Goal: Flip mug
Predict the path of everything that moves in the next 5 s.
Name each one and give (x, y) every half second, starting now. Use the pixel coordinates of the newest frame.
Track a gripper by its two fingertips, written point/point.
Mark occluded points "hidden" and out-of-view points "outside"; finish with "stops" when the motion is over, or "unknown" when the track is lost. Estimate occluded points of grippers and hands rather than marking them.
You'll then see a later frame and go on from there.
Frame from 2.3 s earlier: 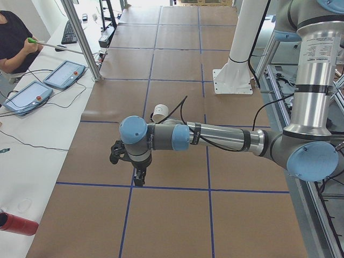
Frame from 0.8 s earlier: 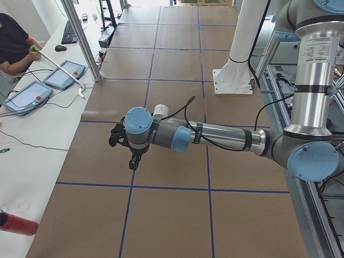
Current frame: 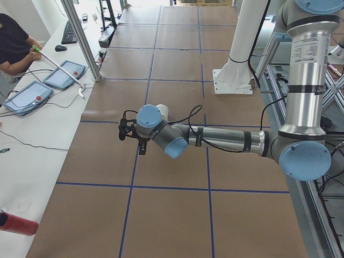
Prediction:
white mug with black handle: (160, 113) (160, 113) (160, 113) (160, 113) (160, 113) (160, 113) (160, 113) (159, 112) (159, 111) (159, 106) (155, 95)
robot's left gripper: (144, 144)/(144, 127) (151, 129)/(149, 113) (155, 119)/(153, 104) (162, 117)/(162, 103) (158, 119)/(159, 105) (154, 116)/(155, 102) (156, 115)/(156, 104) (156, 113)/(157, 104) (157, 108)/(157, 106) (158, 102)/(158, 101) (154, 88)/(154, 87)

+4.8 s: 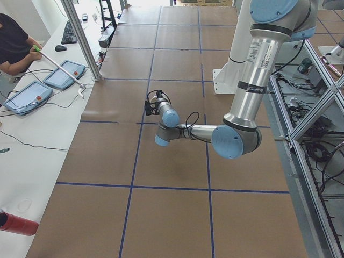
white mug with black handle: (158, 101) (150, 86) (149, 76) (151, 72) (154, 72) (156, 74) stops
robot's left gripper: (156, 94)/(156, 93) (150, 81)/(150, 80) (148, 69)/(148, 68) (151, 66)/(151, 66) (155, 68)/(156, 67) (158, 70)/(158, 69) (157, 71)/(157, 70) (157, 71)/(157, 71) (157, 70)/(157, 70) (158, 71)/(158, 70) (158, 70)/(159, 64)

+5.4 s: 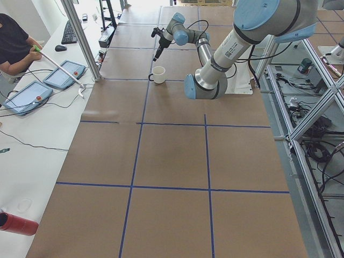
robot's left gripper: (153, 61)/(156, 55) (140, 65)/(145, 59) (122, 93)/(130, 84) (126, 147)/(135, 132) (150, 193)/(157, 174) (155, 190)/(159, 170) (157, 189)/(160, 169) (159, 191)/(162, 171) (156, 189)/(160, 169) (158, 190)/(161, 171) (159, 190)/(162, 170)

